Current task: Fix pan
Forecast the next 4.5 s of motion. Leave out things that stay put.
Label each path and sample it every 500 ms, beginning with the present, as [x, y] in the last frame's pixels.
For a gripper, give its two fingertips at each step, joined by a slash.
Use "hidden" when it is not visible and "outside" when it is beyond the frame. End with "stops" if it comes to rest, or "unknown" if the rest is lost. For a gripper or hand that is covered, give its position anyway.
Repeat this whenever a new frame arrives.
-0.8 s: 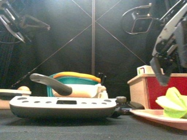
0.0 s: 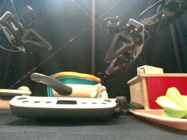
cream pan with gray handle: [70, 89] [70, 89] [73, 88] [80, 88] [87, 87] [86, 89] [75, 88] [72, 87] [69, 86] [67, 86]
left gripper: [51, 48]/[50, 50] [50, 61]/[49, 65] [49, 69]/[48, 74] [48, 71]/[47, 76] [47, 72]/[46, 77] [47, 72]/[46, 77] [45, 66]/[44, 71] [45, 62]/[44, 67] [45, 58]/[44, 64] [44, 56]/[44, 61]
right gripper: [107, 62]/[107, 74] [98, 69]/[101, 79] [93, 75]/[97, 83] [93, 80]/[97, 86] [93, 85]/[96, 89] [85, 87]/[88, 89] [77, 87]/[81, 89] [75, 86]/[79, 88] [73, 85]/[77, 88] [72, 85]/[76, 88]

